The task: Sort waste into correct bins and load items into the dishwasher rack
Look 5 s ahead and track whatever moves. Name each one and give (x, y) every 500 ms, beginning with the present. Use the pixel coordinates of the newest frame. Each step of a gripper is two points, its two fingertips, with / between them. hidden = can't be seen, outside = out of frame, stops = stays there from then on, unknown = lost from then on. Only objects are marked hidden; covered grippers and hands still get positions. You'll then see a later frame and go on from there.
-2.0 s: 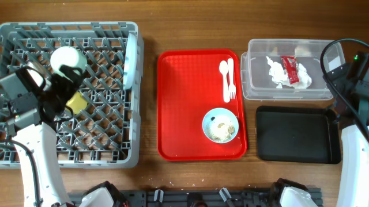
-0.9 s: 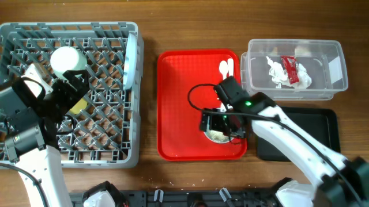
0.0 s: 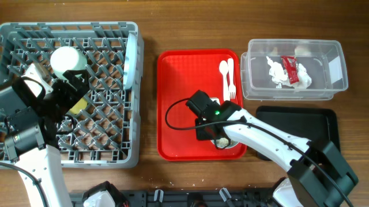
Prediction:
light blue bowl: (224, 131) (229, 127) (244, 121) (280, 116) (291, 120) (296, 126) (302, 131) (307, 130) (307, 127) (303, 124) (300, 121)
rice and food scraps: (225, 135) (230, 130) (244, 124) (281, 119) (293, 122) hidden (302, 146) (304, 147) (305, 146) stops
robot's right gripper: (207, 132)/(208, 132) (210, 131)/(210, 131) (225, 119)/(225, 119) (280, 103)/(280, 103) (283, 107)/(283, 107) (300, 113)/(300, 113) (314, 119)/(314, 120) (322, 123)/(322, 123) (321, 116)/(321, 117) (316, 115)/(316, 115) (315, 111)/(315, 111)

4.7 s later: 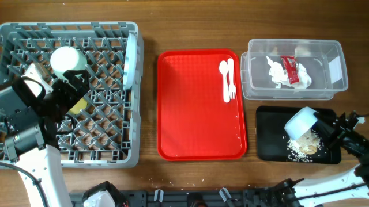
light blue bowl: (301, 123) (300, 120) (294, 110) (225, 101) (183, 118) (182, 131) (179, 134) (176, 136) (176, 136) (176, 136) (173, 142)
robot's left gripper: (68, 92)/(86, 73) (68, 92)/(86, 73) (68, 92)/(86, 73) (68, 92)/(86, 73) (68, 92)/(86, 73) (68, 92)/(86, 73) (68, 92)/(86, 73) (123, 109)/(132, 93) (189, 116)/(219, 125) (177, 120)/(203, 121) (185, 147)/(192, 147)
robot's right gripper: (314, 114)/(314, 114) (313, 110)/(313, 110) (313, 108)/(313, 108) (239, 84)/(239, 84) (172, 120)/(172, 120) (159, 132)/(174, 129) (252, 74)/(287, 84) stops

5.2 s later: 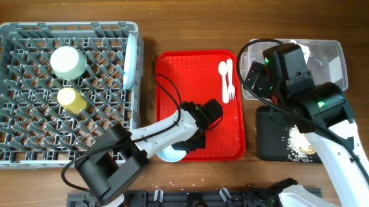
light blue bowl: (171, 144) (122, 119) (32, 77) (34, 59) (38, 70) (33, 84) (32, 87) (31, 87) (31, 87) (31, 91) (33, 108)
robot's left gripper: (187, 147)/(187, 147) (140, 107)/(140, 107) (31, 59)/(31, 59) (38, 52)/(38, 52) (39, 62)/(39, 62) (30, 78)/(27, 70) (37, 106)/(21, 85) (20, 117)/(15, 90) (24, 53)/(24, 53) (31, 73)/(31, 73) (17, 80)/(17, 80)

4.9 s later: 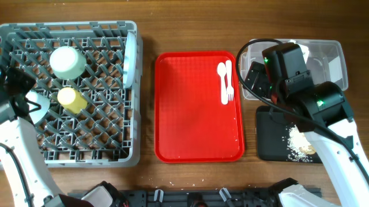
light blue bowl: (33, 108) (33, 108) (33, 108) (36, 112) (40, 115) (43, 115) (45, 115) (46, 114) (44, 114) (43, 114) (46, 106)
pale green cup: (68, 63) (68, 63) (68, 63) (62, 63) (56, 64) (56, 64) (56, 64) (56, 64) (56, 64) (56, 64) (66, 58)
yellow cup: (72, 100) (72, 100) (72, 100) (74, 97) (75, 95) (75, 95) (75, 95) (75, 95) (75, 95) (75, 95) (79, 90)
light blue plate: (130, 60) (130, 60) (130, 60) (123, 50) (117, 40) (117, 40) (117, 40) (117, 40) (117, 40) (117, 40) (127, 42)
robot's left gripper: (14, 77)/(14, 77) (33, 89)/(33, 89) (23, 95)/(23, 95) (26, 104)/(26, 104) (37, 102)/(38, 101) (42, 100)/(43, 99) (44, 102)/(44, 102) (35, 112)/(35, 112) (98, 90)/(104, 82) (137, 99)/(146, 96) (142, 106)/(150, 104)

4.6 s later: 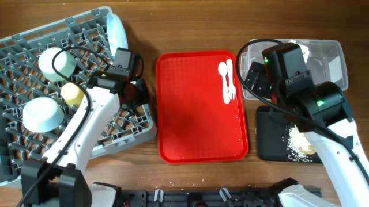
light blue bowl: (43, 114) (47, 104) (50, 93) (49, 82) (43, 74) stops
red tray: (202, 106) (202, 106) (202, 106) (204, 108) (208, 110) stops
white plastic spoon: (224, 82) (224, 82) (224, 82) (228, 84) (234, 87) stops
white plastic fork: (231, 80) (231, 80) (231, 80) (235, 82) (241, 86) stops
grey dishwasher rack: (65, 95) (70, 88) (76, 80) (76, 71) (71, 63) stops
pale green cup: (56, 64) (68, 56) (79, 49) (83, 40) (78, 34) stops
yellow cup: (75, 95) (80, 89) (86, 83) (85, 76) (79, 69) stops
light blue plate: (117, 40) (129, 42) (141, 44) (144, 42) (137, 35) stops
clear plastic bin: (295, 70) (295, 70) (295, 70) (299, 71) (306, 72) stops
robot's left gripper: (135, 100)/(145, 97) (143, 106)/(147, 105) (138, 119)/(139, 118) (151, 115)/(151, 116) (133, 106)/(134, 106) (102, 79)/(113, 76) (72, 101)/(97, 81) stops
robot's right gripper: (253, 72)/(287, 83) (253, 72)/(287, 83) (253, 72)/(287, 83) (253, 72)/(287, 83) (253, 72)/(287, 83) (253, 72)/(287, 83) (251, 60)/(289, 53) (193, 88)/(193, 88) (172, 80)/(173, 80) (176, 82)/(176, 82) (169, 89)/(169, 89)

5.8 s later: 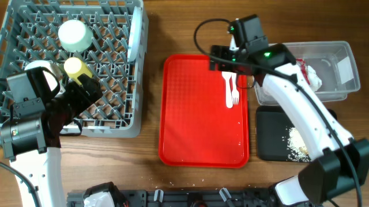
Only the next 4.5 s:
white plastic spoon: (228, 87) (228, 87) (228, 87) (197, 87) (158, 87) (120, 87) (114, 88) (117, 90) stops
white plastic fork: (235, 85) (235, 85) (235, 85) (235, 85) (235, 85) (235, 85) (235, 85) (235, 85) (233, 85) (225, 87)
robot's right gripper: (208, 59)/(235, 61) (221, 84)/(235, 84) (220, 86)/(230, 86) (221, 90)/(222, 90) (170, 67)/(171, 67) (108, 90)/(110, 90) (118, 92)/(124, 93) (224, 64)/(243, 68) (230, 79)/(240, 80) (230, 88)/(230, 88)

